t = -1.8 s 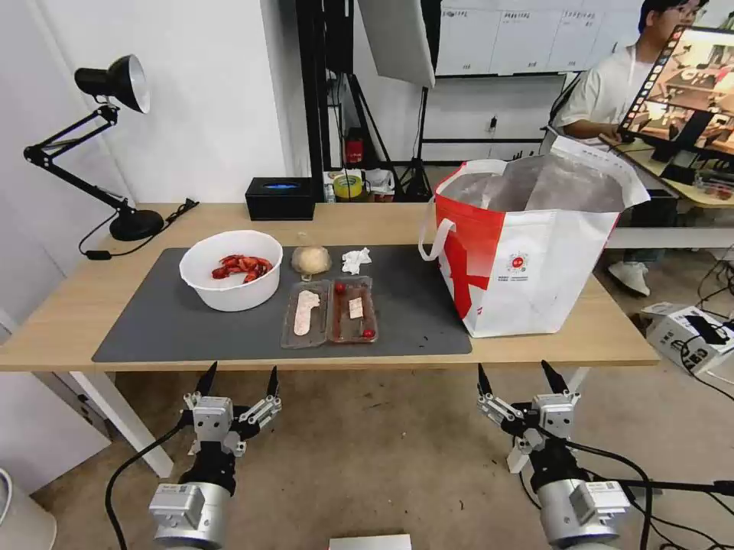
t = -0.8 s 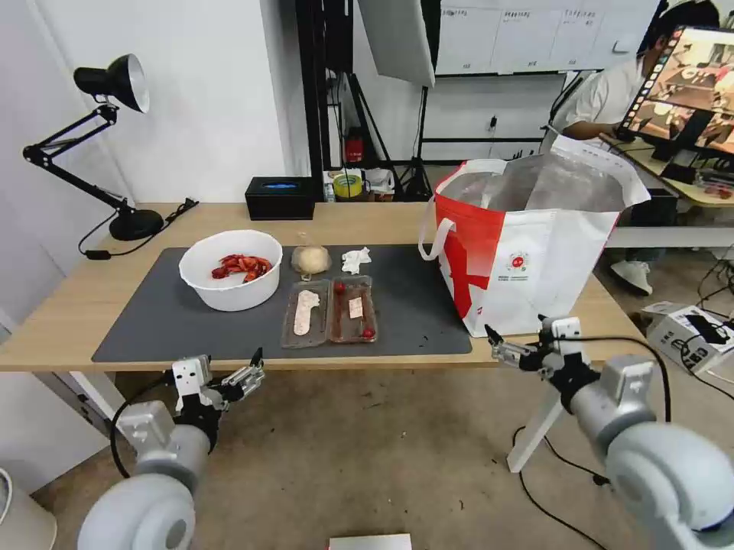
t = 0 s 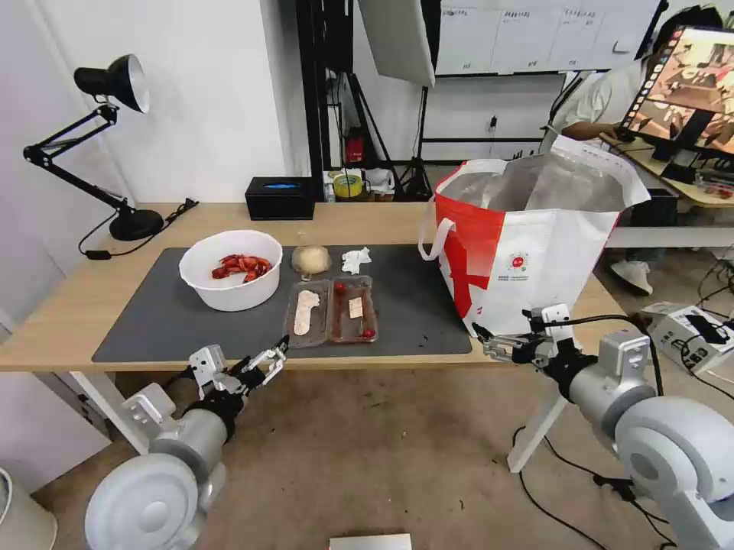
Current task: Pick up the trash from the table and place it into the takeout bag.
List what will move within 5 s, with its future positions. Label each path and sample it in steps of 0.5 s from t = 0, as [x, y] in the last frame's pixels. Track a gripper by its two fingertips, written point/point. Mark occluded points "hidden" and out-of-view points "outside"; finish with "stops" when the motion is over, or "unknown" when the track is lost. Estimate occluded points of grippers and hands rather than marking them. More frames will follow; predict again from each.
clear plastic clamshell food box: [330, 312] [330, 312] [330, 312] [330, 312] [330, 312] [330, 311] [330, 307] [340, 305] [349, 306] stops
robot's left gripper: [249, 360]/[288, 336] [266, 361]/[289, 323] [287, 361]/[310, 324] [310, 356]/[332, 321] [315, 358]/[337, 324] [314, 352]/[335, 318] [304, 335]/[321, 299] [305, 316]/[319, 279] [330, 307]/[344, 271] [326, 296]/[359, 280] [340, 293]/[357, 305]
robot's right gripper: [526, 314]/[474, 326] [517, 317]/[467, 329] [520, 316]/[469, 329] [523, 318]/[472, 331] [523, 321]/[472, 334] [524, 324]/[473, 336] [523, 325]/[472, 337] [525, 324]/[474, 337] [528, 326]/[477, 339] [529, 330]/[477, 342] [523, 322]/[473, 335]

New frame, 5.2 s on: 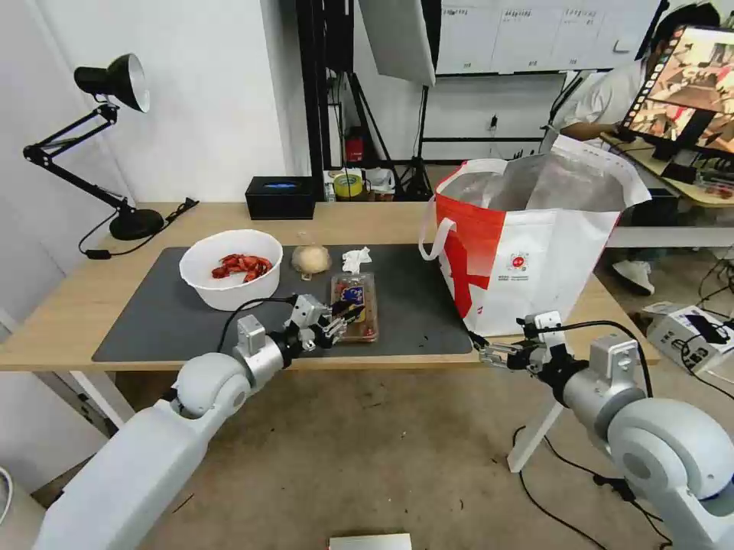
clear plastic clamshell food box: [353, 307] [353, 307] [353, 307] [353, 307] [353, 307] [353, 307] [353, 307] [353, 307] [352, 308] [354, 300] [367, 257]
robot's left gripper: [356, 302]/[362, 307] [372, 311]/[372, 311] [363, 311]/[363, 311] [355, 317]/[355, 317] [355, 318]/[355, 318] [353, 316]/[353, 316] [351, 316]/[351, 317] [351, 314]/[352, 314] [348, 313]/[348, 313] [326, 316]/[326, 316] [293, 314]/[302, 320]
robot's right gripper: [519, 322]/[470, 335] [500, 323]/[455, 329] [463, 300]/[429, 292] [422, 300]/[393, 280] [399, 304]/[368, 284] [383, 307]/[350, 287] [370, 307]/[337, 288] [365, 310]/[337, 292] [359, 308]/[349, 302] [358, 303]/[357, 303] [365, 267]/[364, 267]

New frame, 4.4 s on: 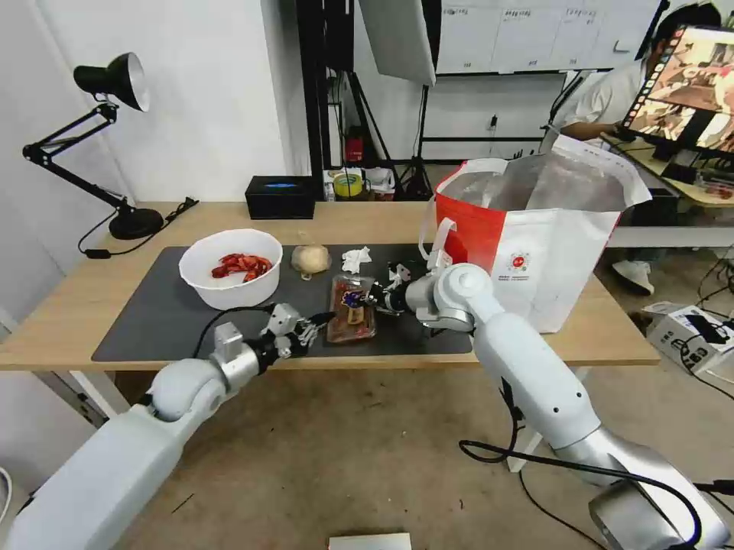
clear plastic clamshell food box: [351, 308] [364, 266] [424, 185] [472, 156] [489, 178] [500, 191] hidden hidden hidden hidden hidden
robot's left gripper: [335, 314]/[335, 314] [301, 314]/[306, 317] [271, 318]/[298, 332] [276, 321]/[315, 341] [285, 320]/[323, 341] [285, 321]/[323, 342] [279, 316]/[318, 337] [255, 311]/[296, 331] [221, 334]/[266, 346] [197, 348]/[244, 357] [200, 349]/[246, 357]
robot's right gripper: [358, 304]/[358, 304] [362, 282]/[362, 282] [415, 168]/[415, 167] [533, 121]/[533, 121] [537, 153]/[535, 151] [531, 171]/[510, 155] [543, 152]/[501, 134] [507, 201]/[459, 216] [494, 291]/[447, 307] [494, 326]/[448, 340] [491, 327]/[446, 342]

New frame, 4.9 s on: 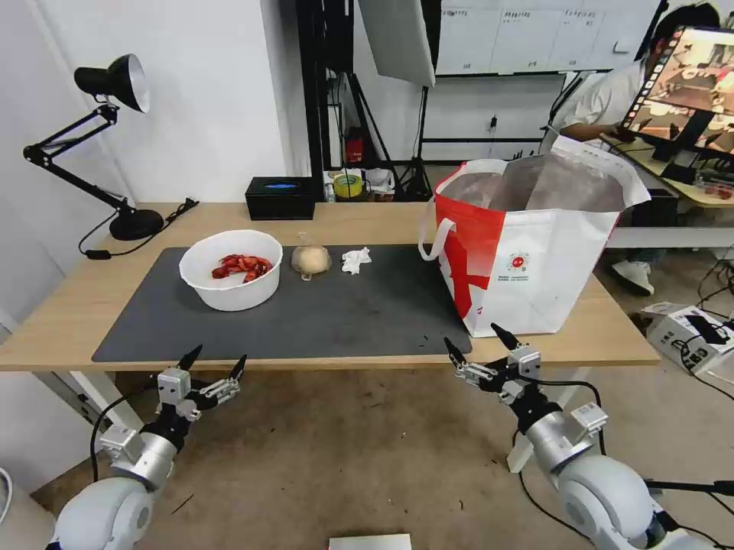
crumpled white tissue: [356, 260] [356, 260] [356, 260] [356, 260] [356, 260] hidden [356, 259] [354, 258] [356, 257] [363, 259] [371, 244]
robot's right gripper: [492, 327]/[447, 341] [477, 329]/[433, 344] [412, 300]/[372, 320] [376, 264]/[337, 281] [376, 247]/[338, 256] [370, 246]/[333, 256] [370, 255]/[335, 265] [365, 261]/[342, 267] [358, 267]/[353, 268] [369, 259]/[368, 259] [362, 260]/[362, 260]

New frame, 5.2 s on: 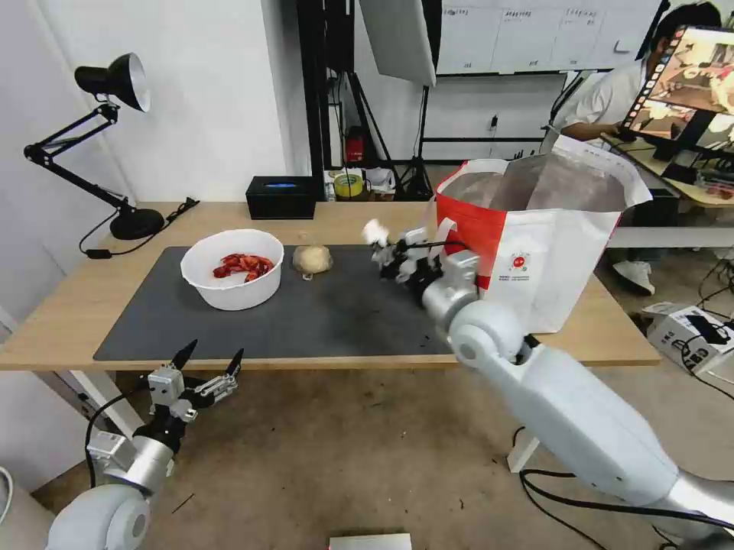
crumpled white tissue: [375, 234] [457, 141] [514, 127] [531, 145] [534, 162] [534, 172] [530, 173] [526, 175] hidden hidden hidden
robot's left gripper: [195, 344]/[243, 352] [205, 344]/[253, 353] [210, 341]/[258, 350] [213, 341]/[260, 351] [214, 341]/[261, 351] [213, 341]/[259, 351] [212, 341]/[259, 350] [213, 340]/[259, 350] [212, 339]/[259, 348] [208, 333]/[256, 343] [191, 332]/[241, 340]
robot's right gripper: [373, 234]/[373, 234] [462, 127]/[462, 127] [517, 130]/[516, 130] [535, 156]/[521, 157] [555, 161]/[510, 165] [555, 163]/[502, 172] [545, 169]/[494, 182] [543, 161]/[492, 182] [541, 158]/[490, 173] [529, 155]/[485, 149] [495, 211]/[448, 217]

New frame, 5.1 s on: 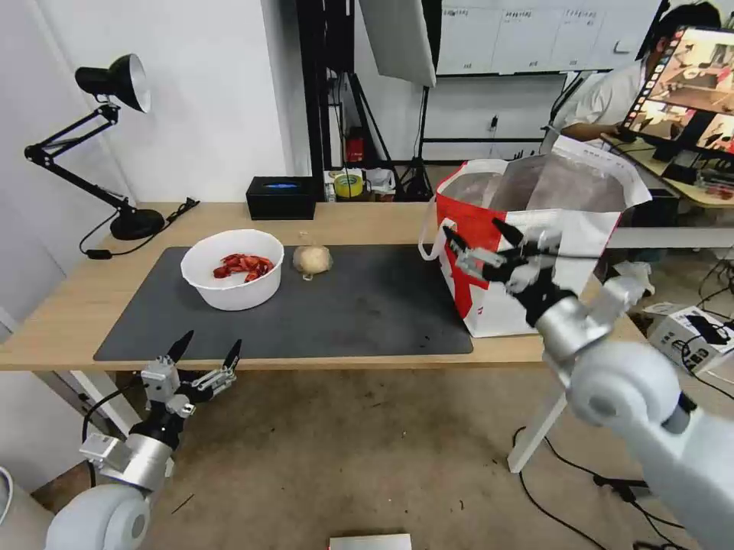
robot's left gripper: [190, 335]/[240, 343] [194, 348]/[243, 356] [195, 349]/[244, 357] [196, 350]/[244, 359] [197, 349]/[245, 357] [196, 348]/[244, 357] [194, 347]/[243, 355] [185, 348]/[235, 356] stops
robot's right gripper: [495, 228]/[446, 237] [508, 318]/[457, 325] [500, 355]/[449, 361] [497, 359]/[447, 366] [494, 358]/[445, 366] [484, 333]/[436, 343] [430, 274]/[388, 288] [382, 239]/[343, 251] [356, 235]/[319, 246] [340, 243]/[306, 255] [333, 247]/[299, 260]

